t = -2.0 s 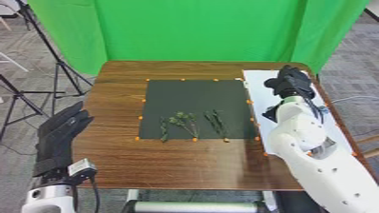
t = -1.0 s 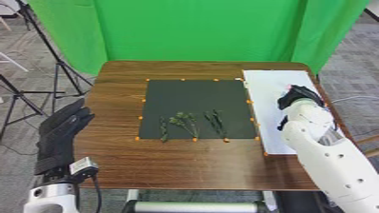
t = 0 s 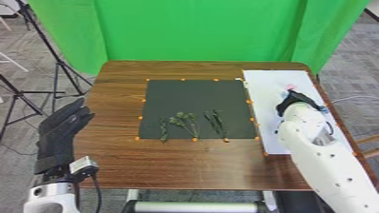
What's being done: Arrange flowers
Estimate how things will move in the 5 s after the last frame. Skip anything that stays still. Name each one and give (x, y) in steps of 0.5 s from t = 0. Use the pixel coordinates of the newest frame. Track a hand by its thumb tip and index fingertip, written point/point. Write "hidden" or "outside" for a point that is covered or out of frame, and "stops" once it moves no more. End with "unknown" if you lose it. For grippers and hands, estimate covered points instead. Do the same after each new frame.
left hand: (74, 118)/(84, 99) (74, 118)/(84, 99) (73, 118)/(84, 99) (68, 118)/(79, 99) (58, 119)/(69, 100) (62, 117)/(74, 98) (73, 110)/(84, 92) (82, 105)/(93, 87) stops
right hand: (280, 114)/(287, 101) (277, 112)/(283, 99) (272, 109)/(278, 97) (251, 99)/(255, 86) (207, 91)/(208, 77) (174, 107)/(171, 94) (165, 121)/(160, 108) (157, 132)/(151, 120) (154, 134)/(148, 122) (149, 138)/(144, 123) (145, 141)/(142, 123)

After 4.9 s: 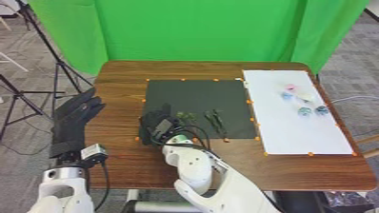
white flower: hidden (156, 140) hidden hidden hidden hidden hidden (157, 128) stops
left hand: (84, 106)/(95, 88) (84, 106)/(95, 88) (69, 113)/(80, 94) (63, 116)/(74, 97) (62, 117)/(73, 98) (59, 118)/(71, 99) (56, 121)/(67, 101) (54, 123)/(66, 102) (57, 122)/(68, 101) stops
right hand: (146, 142)/(142, 126) (143, 136)/(140, 113) (139, 153)/(139, 129) (140, 160)/(142, 138) (140, 157)/(142, 136) (135, 152)/(137, 130) (139, 138)/(143, 116) (210, 95)/(217, 76) (263, 87)/(272, 71) (284, 98)/(293, 83) (289, 108)/(295, 93)

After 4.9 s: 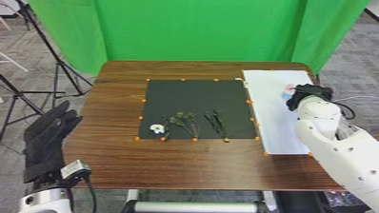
left hand: (57, 122)/(69, 101) (57, 122)/(69, 101) (58, 122)/(69, 101) (57, 122)/(69, 101) (57, 122)/(68, 102) (54, 123)/(65, 102) (52, 123)/(64, 103) (59, 117)/(70, 97) (67, 112)/(78, 93) (71, 111)/(82, 91) (72, 110)/(84, 91)
right hand: (289, 107)/(295, 92) (291, 111)/(297, 96) (294, 112)/(298, 99) (283, 104)/(286, 90) (272, 96)/(274, 82) (241, 89)/(240, 75) (193, 93)/(190, 78) (171, 106)/(166, 91) (166, 113)/(162, 97) (166, 114)/(162, 99) (166, 115)/(161, 100)

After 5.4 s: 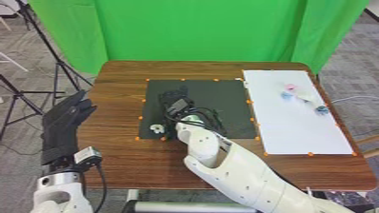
left hand: (73, 110)/(85, 91) (66, 115)/(78, 96) (57, 127)/(68, 106) (59, 128)/(70, 109) (59, 128)/(70, 108) (60, 127)/(70, 106) (61, 126)/(71, 106) stops
right hand: (165, 115)/(160, 99) (158, 112)/(154, 92) (197, 78)/(200, 56) (278, 81)/(287, 64) (293, 93)/(301, 77) (307, 105)/(315, 90) (311, 108)/(317, 94) (313, 109)/(317, 96) (308, 107)/(311, 94) (280, 92)/(280, 78) (243, 88)/(241, 73)

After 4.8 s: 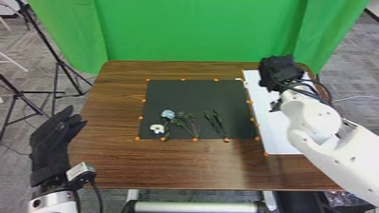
left hand: (62, 125)/(72, 106) (64, 125)/(74, 105) (66, 122)/(76, 103) (67, 120)/(79, 101) (69, 119)/(81, 100) (69, 119)/(81, 100) (69, 120)/(80, 101) (67, 122)/(78, 103) stops
right hand: (262, 84)/(262, 69) (213, 95)/(211, 79) (182, 103)/(178, 87) (176, 113)/(172, 98) (181, 119)/(176, 104) (180, 118)/(175, 102) (177, 118)/(173, 99) (212, 105)/(213, 87) (257, 90)/(263, 73) (281, 84)/(290, 68) (283, 90)/(292, 75)

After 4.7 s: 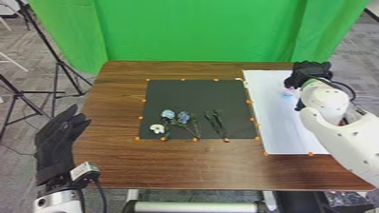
light blue flower: (287, 95) hidden hidden hidden hidden hidden (208, 98) (204, 102) (199, 108) (196, 111) (194, 111)
right hand: (285, 84)/(295, 68) (282, 94)/(290, 80) (280, 99)/(288, 86) (281, 98)/(287, 86) (283, 98)/(287, 85) (253, 91)/(253, 78) (219, 101)/(215, 87) (207, 108)/(203, 94) (201, 113)/(197, 99) (198, 116)/(194, 101) (197, 116)/(192, 101)

